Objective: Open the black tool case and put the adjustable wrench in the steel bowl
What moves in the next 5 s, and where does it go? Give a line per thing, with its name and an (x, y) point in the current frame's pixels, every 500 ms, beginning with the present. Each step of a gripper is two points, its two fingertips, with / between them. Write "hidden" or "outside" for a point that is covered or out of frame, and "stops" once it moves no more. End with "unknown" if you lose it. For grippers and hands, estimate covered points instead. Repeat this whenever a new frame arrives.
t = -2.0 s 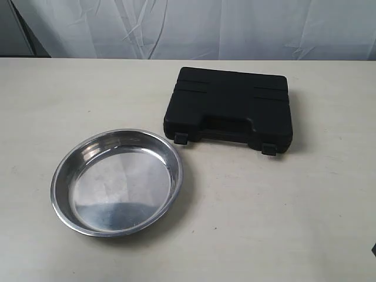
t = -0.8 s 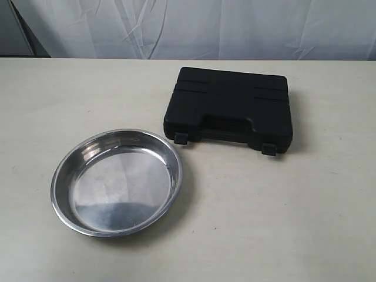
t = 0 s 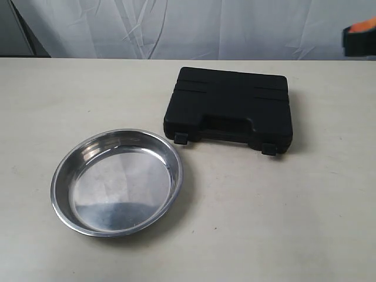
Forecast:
black tool case: (229, 110) (229, 110) (229, 110) (228, 110) (229, 111) (231, 115) (234, 119) (277, 116) (280, 118) (279, 120) (294, 117)
adjustable wrench with black handle: hidden hidden hidden hidden hidden hidden hidden (270, 129) (273, 130) (258, 142) (265, 141)
robot's right gripper: (349, 34)/(349, 34) (235, 129)/(241, 122) (226, 130)/(232, 119) (228, 143)/(236, 128) (230, 144)/(235, 134) (227, 148)/(233, 139) (227, 139)/(234, 131) (280, 64)/(286, 58) (276, 69)/(282, 63) (285, 51)/(292, 45) (347, 36)/(356, 30)

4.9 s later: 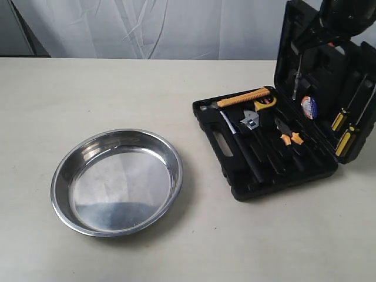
black tool case: (294, 118) (297, 116) (295, 128) (294, 132) (294, 132) (294, 132) (294, 132) (294, 132) (292, 130) stops
adjustable wrench with black handle: (264, 142) (267, 140) (267, 140) (267, 140) (267, 140) (267, 140) (267, 140) (268, 140) (270, 128) (239, 128) (144, 151)
robot's right gripper: (336, 38)/(345, 31) (353, 35)/(363, 29) (355, 33)/outside (266, 80)/(267, 80) (281, 145)/(281, 145) (273, 118)/(274, 117) (256, 127)/(275, 119) (257, 136)/(268, 133) (259, 119)/(270, 116) (233, 117)/(243, 114) (126, 154)/(136, 146)

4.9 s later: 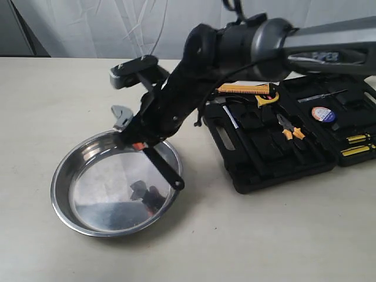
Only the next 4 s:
adjustable wrench with black handle: (147, 147) (130, 167) (128, 179) (126, 186) stops
robot's right gripper: (135, 144)/(146, 137) (117, 163)/(128, 157) (116, 172)/(134, 161) (111, 115)/(112, 115) (192, 161)/(193, 161) (285, 130)/(285, 129) outside outside outside

